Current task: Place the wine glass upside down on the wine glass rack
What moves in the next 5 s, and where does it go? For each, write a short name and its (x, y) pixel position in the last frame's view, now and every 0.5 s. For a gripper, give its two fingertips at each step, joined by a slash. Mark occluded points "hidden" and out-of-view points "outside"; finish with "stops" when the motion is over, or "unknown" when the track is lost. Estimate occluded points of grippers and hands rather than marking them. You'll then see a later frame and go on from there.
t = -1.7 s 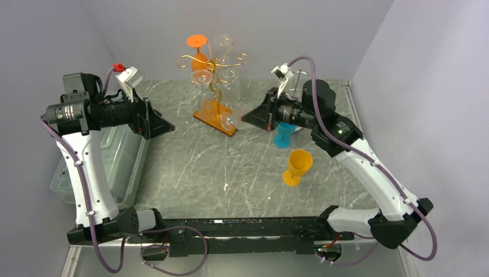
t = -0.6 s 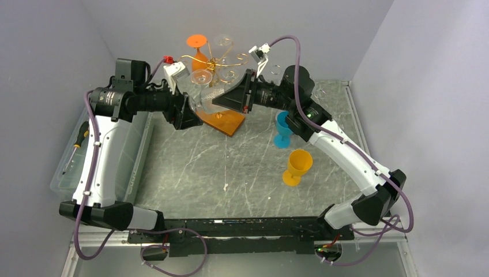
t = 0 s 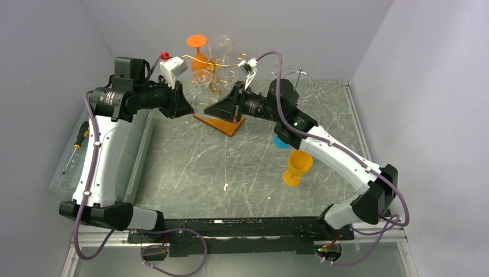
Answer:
clear wine glass: (201, 106) (197, 135) (196, 147) (196, 147) (196, 146) (197, 145) (197, 143) (198, 142) (199, 139) (200, 137) (201, 135)
blue wine glass: (284, 130) (284, 130) (284, 130) (284, 130) (284, 130) (280, 132) (256, 149) (249, 159) stops
robot's left gripper: (193, 109)/(194, 110) (181, 122)/(182, 124) (187, 124)/(187, 126) (190, 128)/(190, 129) (190, 128)/(190, 129) (190, 127)/(190, 128) (190, 125)/(190, 126) (190, 126)/(190, 127) (191, 123)/(191, 123) stops
robot's right gripper: (205, 109)/(206, 109) (214, 138)/(221, 129) (221, 135)/(234, 125) (262, 125)/(278, 120) (270, 126)/(284, 122) (273, 131)/(274, 131) (248, 147)/(248, 146) (233, 158)/(250, 146) (228, 148)/(239, 127) (209, 148)/(215, 126) (191, 157)/(197, 137)

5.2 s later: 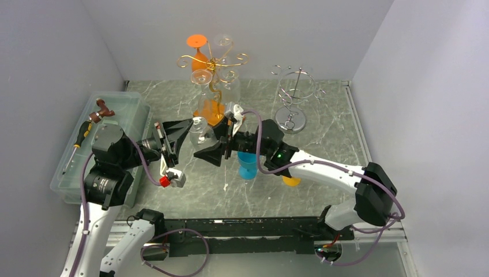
clear wine glass: (202, 134) (234, 127) (257, 123) (276, 120) (262, 115) (256, 111) (251, 113) (243, 126) (247, 128) (264, 116) (281, 111)
robot's left gripper: (193, 121)/(193, 122) (191, 111)/(195, 131) (190, 109)/(194, 131) (190, 108)/(196, 134) (218, 103)/(223, 130) (236, 108)/(240, 124) (236, 109)/(237, 112) (239, 115)/(239, 117) (243, 115)/(243, 118) (249, 111)/(248, 134) (235, 110)/(237, 137)
robot's right gripper: (194, 152)/(200, 135) (216, 149)/(224, 134) (265, 121)/(276, 113) (270, 126)/(279, 121) (262, 120)/(269, 109) (255, 121)/(261, 108) (248, 114)/(257, 104) (231, 144)/(234, 137) (232, 145)/(235, 136) (255, 128)/(264, 117) (266, 128)/(276, 120)

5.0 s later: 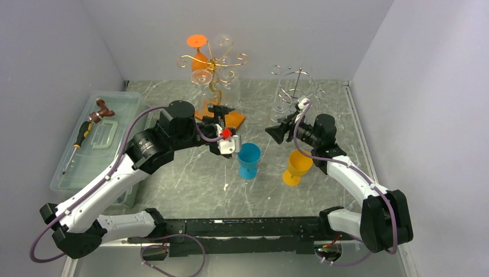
robot's left gripper: (234, 110)/(237, 137) (232, 119)/(234, 144) (232, 119)/(235, 145) (233, 119)/(236, 145) (233, 120)/(236, 146) (234, 121)/(236, 147) (233, 121)/(236, 148) (230, 118)/(235, 146) (230, 129)/(235, 152) (240, 132)/(244, 150) (246, 142)/(247, 156)
robot's right gripper: (267, 128)/(277, 119) (271, 124)/(282, 117) (272, 119)/(282, 112) (272, 118)/(282, 112) (274, 117)/(284, 112) (274, 115)/(288, 110) (275, 114)/(291, 109) (283, 121)/(299, 119) (289, 114)/(304, 118) (291, 119)/(307, 121) (293, 121)/(308, 123)

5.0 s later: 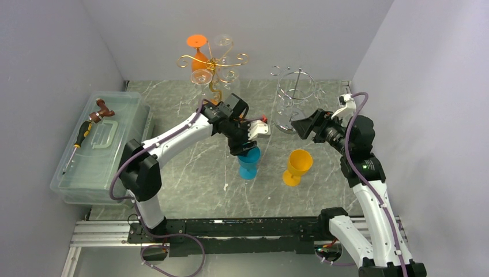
blue wine glass: (248, 161) (244, 163) (244, 125) (252, 116) (252, 103) (251, 88) (251, 86) (250, 87) (258, 81) (269, 61) (276, 40)
robot's left gripper: (246, 144)/(247, 156) (245, 150)/(245, 150) (230, 125)/(230, 125) (239, 127)/(239, 127) (253, 119)/(253, 119) (239, 99)/(239, 99) (239, 101)/(239, 101) (241, 104)/(241, 104) (246, 105)/(246, 106) (245, 109)/(244, 111) (233, 102)/(234, 102)
robot's right gripper: (293, 121)/(308, 123) (292, 119)/(306, 120) (292, 102)/(305, 103) (291, 74)/(285, 83) (289, 65)/(274, 77) (294, 63)/(283, 69) (291, 63)/(281, 70) (286, 61)/(279, 66) (289, 56)/(285, 59) (288, 58)/(288, 58) (296, 37)/(296, 38)

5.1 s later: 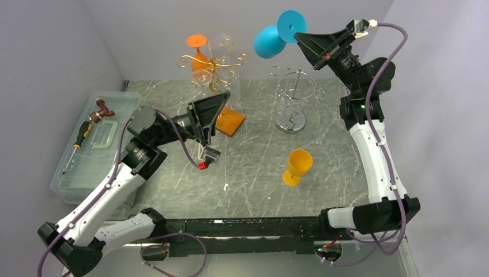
blue wine glass: (278, 35) (272, 44) (267, 52) (264, 60) (261, 68) (266, 74) (269, 75) (277, 61) (292, 58) (289, 63) (287, 70)
robot's left gripper: (228, 95)/(230, 94) (156, 29)/(180, 59) (168, 74)/(185, 104) (169, 80)/(186, 109) (171, 83)/(187, 112) (171, 84)/(187, 113) (171, 86)/(187, 114) (172, 86)/(189, 115) (174, 86)/(190, 115) stops
robot's right gripper: (296, 34)/(296, 34) (283, 37)/(283, 37) (276, 43)/(276, 43) (268, 46)/(268, 46) (268, 56)/(268, 57) (273, 62)/(273, 62) (274, 65)/(274, 65) (282, 44)/(282, 44) (298, 48)/(298, 48) (296, 52)/(296, 52) (294, 58)/(294, 59)

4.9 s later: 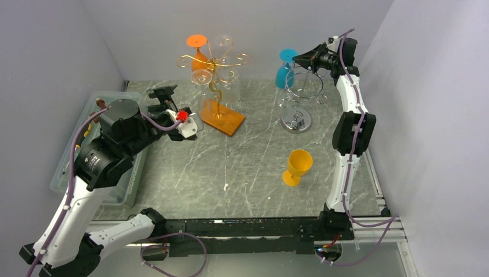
robot's right gripper: (293, 59)/(293, 59) (297, 58)/(297, 58) (296, 56)/(296, 56) (291, 58)/(291, 58) (291, 60)/(291, 60) (293, 62)/(293, 62) (294, 63)/(294, 63) (297, 63)/(297, 65) (301, 60)/(301, 66) (309, 57)/(310, 66) (324, 50)/(333, 67)

